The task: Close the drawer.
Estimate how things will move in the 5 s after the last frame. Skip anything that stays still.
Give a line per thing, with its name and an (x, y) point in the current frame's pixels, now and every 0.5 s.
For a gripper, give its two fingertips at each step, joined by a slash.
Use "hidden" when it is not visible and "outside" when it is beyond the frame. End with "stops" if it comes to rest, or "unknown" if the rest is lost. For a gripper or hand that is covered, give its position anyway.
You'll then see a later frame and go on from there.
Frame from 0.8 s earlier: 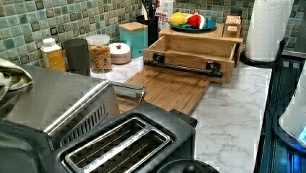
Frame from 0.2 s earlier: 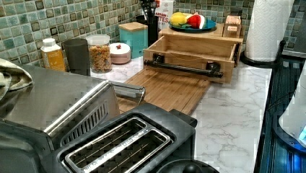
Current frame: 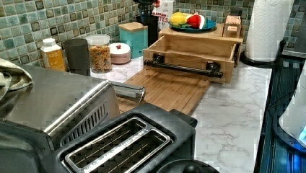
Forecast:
wooden drawer with black handle: (190, 58) (190, 58) (190, 58) (190, 58) (190, 58) (191, 57) (192, 55) (195, 51) (199, 47) stops
black robot gripper: (147, 25)/(149, 23) (154, 48)/(155, 46) (159, 65)/(160, 63) (161, 74)/(163, 71) (167, 77)/(168, 75) (173, 75)/(174, 72) (176, 72)/(177, 69) (181, 66)/(182, 63) (187, 58)/(188, 55) (189, 55)/(190, 53) (189, 55)/(190, 53)

